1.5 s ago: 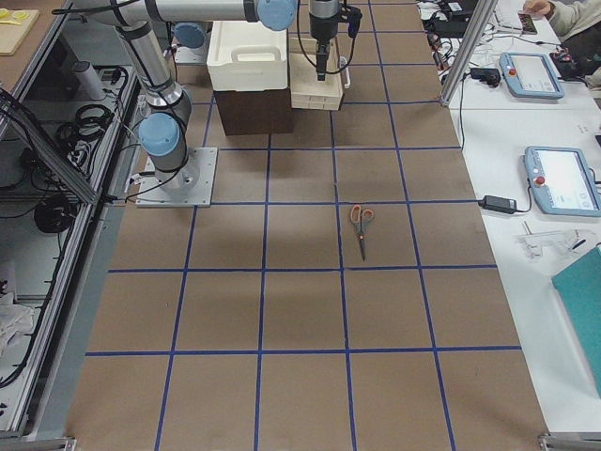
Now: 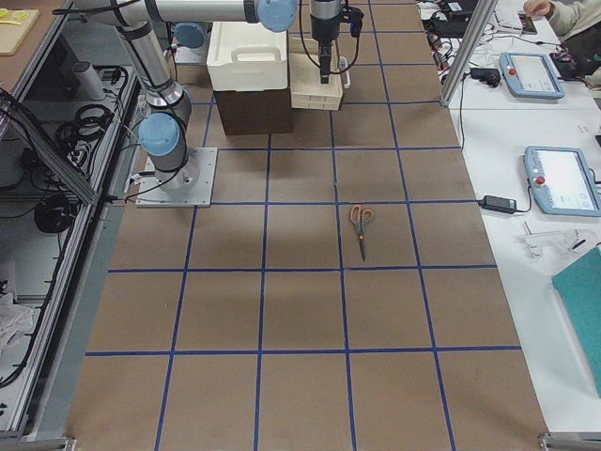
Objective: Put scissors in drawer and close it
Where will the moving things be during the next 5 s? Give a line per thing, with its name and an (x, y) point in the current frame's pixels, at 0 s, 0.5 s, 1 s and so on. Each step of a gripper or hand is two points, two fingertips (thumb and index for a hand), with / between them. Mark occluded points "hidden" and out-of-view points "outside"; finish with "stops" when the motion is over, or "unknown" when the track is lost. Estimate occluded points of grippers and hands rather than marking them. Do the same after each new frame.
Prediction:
human hand: (531, 13)/(525, 12) (531, 18)/(526, 19) (532, 22)/(527, 25) (533, 23)/(529, 27) (534, 19)/(531, 24) (533, 18)/(530, 22) (532, 17)/(527, 19) (531, 16)/(526, 19) (531, 17)/(526, 22) stops
robot's right gripper: (325, 64)/(325, 83) (328, 75)/(334, 94) (333, 107)/(350, 125) (339, 159)/(367, 171) (347, 188)/(375, 198) (348, 212)/(376, 215) (350, 226)/(377, 225) (350, 231)/(375, 229) (350, 231)/(374, 230) (350, 233)/(372, 231) (356, 235)/(364, 235)

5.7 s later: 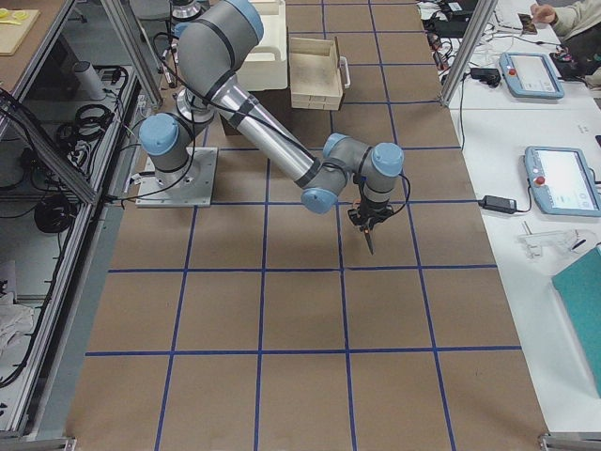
orange-handled scissors: (366, 225) (362, 178) (358, 131) (352, 93) (338, 79) (325, 66) (317, 61) (315, 64) stops
human hand: (535, 16)/(532, 20) (534, 14)/(530, 16) (533, 12)/(528, 13) (533, 10)/(527, 10) (533, 10)/(528, 11) (534, 10)/(529, 11) (537, 14)/(533, 15) (544, 21)/(539, 23) stops
robot's right gripper: (362, 227)/(370, 226) (368, 182)/(376, 180) (363, 125)/(371, 123) (345, 92)/(353, 90) (327, 73)/(334, 72) (315, 66)/(321, 65) (311, 67)/(317, 66) (310, 69)/(317, 68) (307, 65)/(322, 66) (314, 50)/(336, 55) (329, 47)/(346, 59)

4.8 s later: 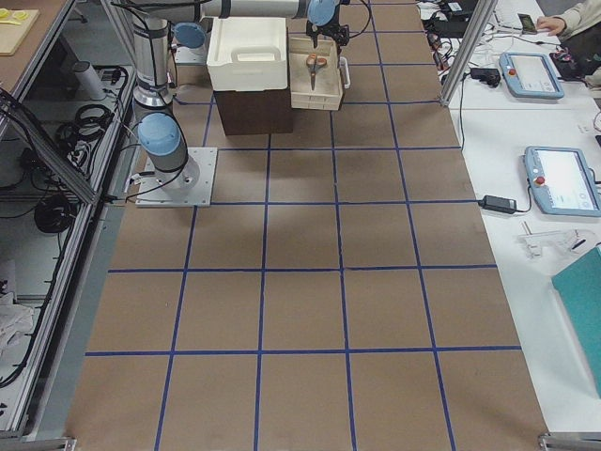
orange-handled scissors: (315, 69) (315, 69) (315, 69) (315, 69) (315, 69) (315, 69) (315, 69) (309, 68) (293, 68) hidden hidden
wooden drawer with white handle: (316, 73) (316, 73) (316, 73) (316, 73) (316, 73) (316, 73) (316, 73) (310, 73) (292, 71) (282, 71) (273, 71)
robot's left gripper: outside outside outside (346, 5)/(351, 16) (360, 33)/(364, 46) (363, 54)/(366, 67) (359, 67)/(361, 81) (344, 64)/(346, 78) (327, 60)/(329, 74) (305, 61)/(307, 75) (301, 57)/(303, 72)
robot's right gripper: (324, 47)/(343, 57) (338, 51)/(348, 67) (341, 65)/(344, 83) (341, 66)/(342, 85) (341, 62)/(340, 81) stops

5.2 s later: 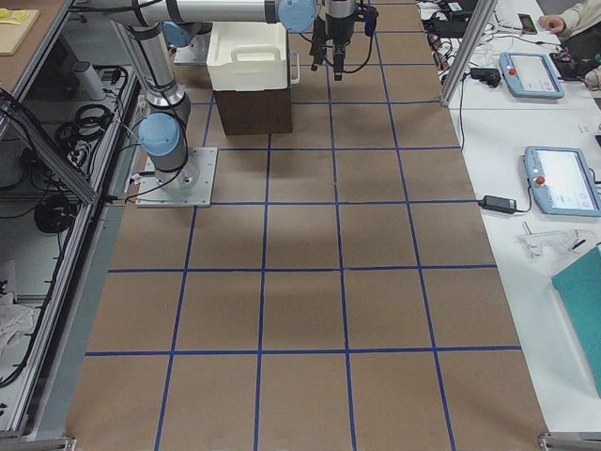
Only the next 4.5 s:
human hand: (544, 23)/(539, 24) (539, 19)/(535, 20) (535, 15)/(531, 16) stops
robot's left gripper: (310, 57)/(312, 70) (328, 29)/(330, 43) outside/(322, 8) outside outside outside outside outside outside outside/(316, 1)

